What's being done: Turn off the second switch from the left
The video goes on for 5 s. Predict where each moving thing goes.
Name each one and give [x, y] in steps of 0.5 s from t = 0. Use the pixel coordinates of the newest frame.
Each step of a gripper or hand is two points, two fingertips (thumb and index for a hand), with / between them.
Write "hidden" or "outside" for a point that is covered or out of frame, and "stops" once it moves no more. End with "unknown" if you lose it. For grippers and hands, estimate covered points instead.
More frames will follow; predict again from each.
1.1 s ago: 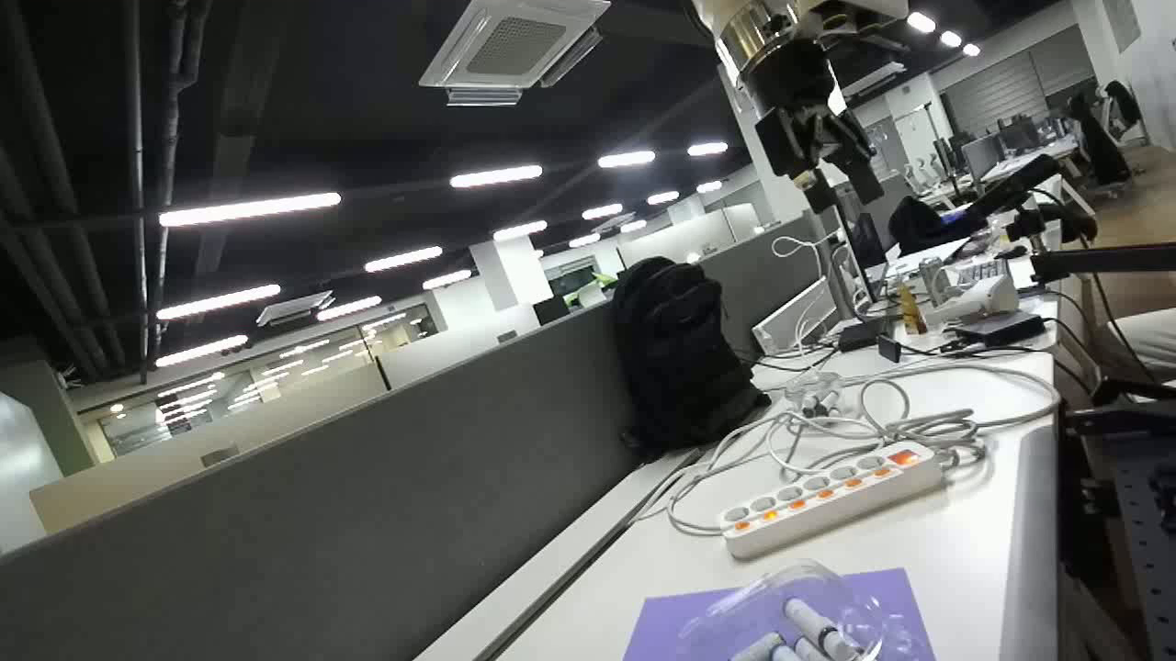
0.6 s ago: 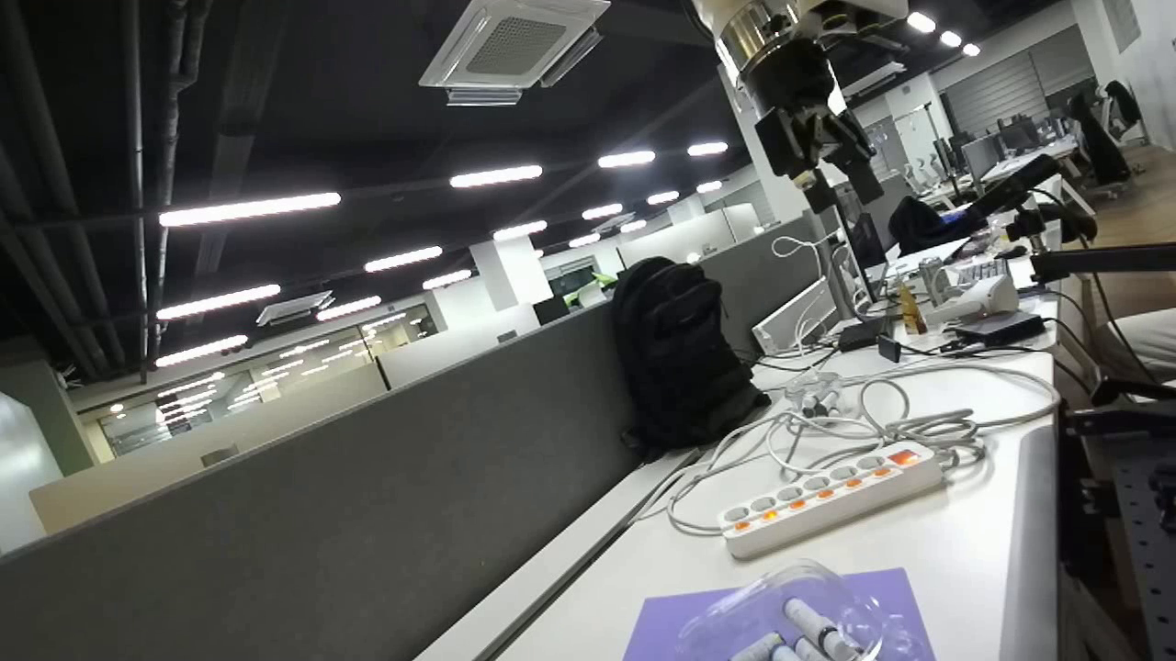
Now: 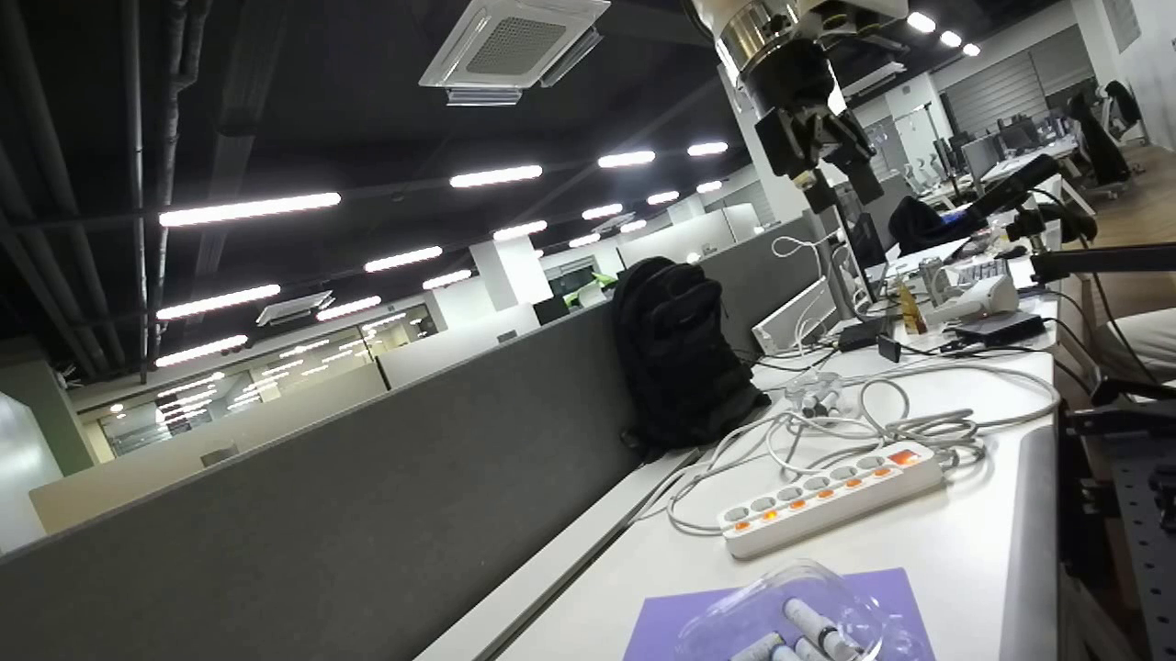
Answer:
human hand: outside outside outside outside [1169, 215]/[1150, 228] outside outside outside [1156, 181]/[1117, 187] [1170, 188]/[1138, 185] [1173, 186]/[1153, 182]
gripper: [868, 201]/[826, 209] [843, 217]/[800, 226] [783, 267]/[739, 282] [771, 338]/[726, 357] [759, 376]/[712, 397] [748, 407]/[716, 423] [741, 433]/[733, 438] [753, 452]/[752, 453] [756, 456]/[756, 456] [755, 473]/[755, 473] [759, 501]/[759, 501]

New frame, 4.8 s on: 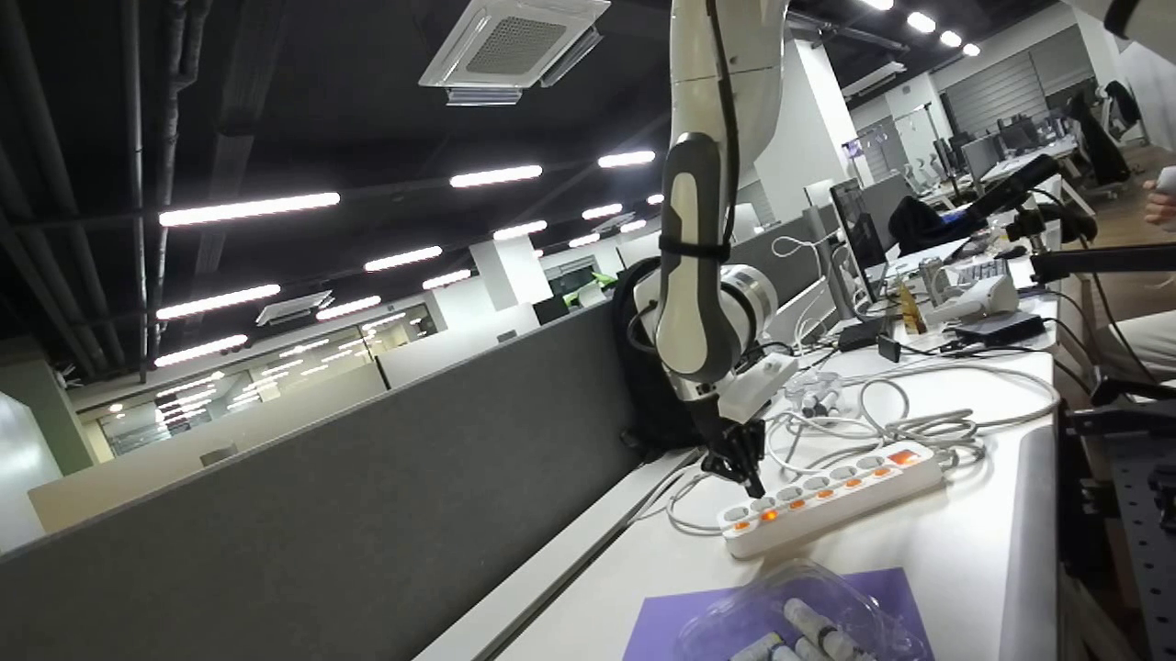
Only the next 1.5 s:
gripper: [756, 492]/[756, 492] [768, 508]/[768, 509] stops

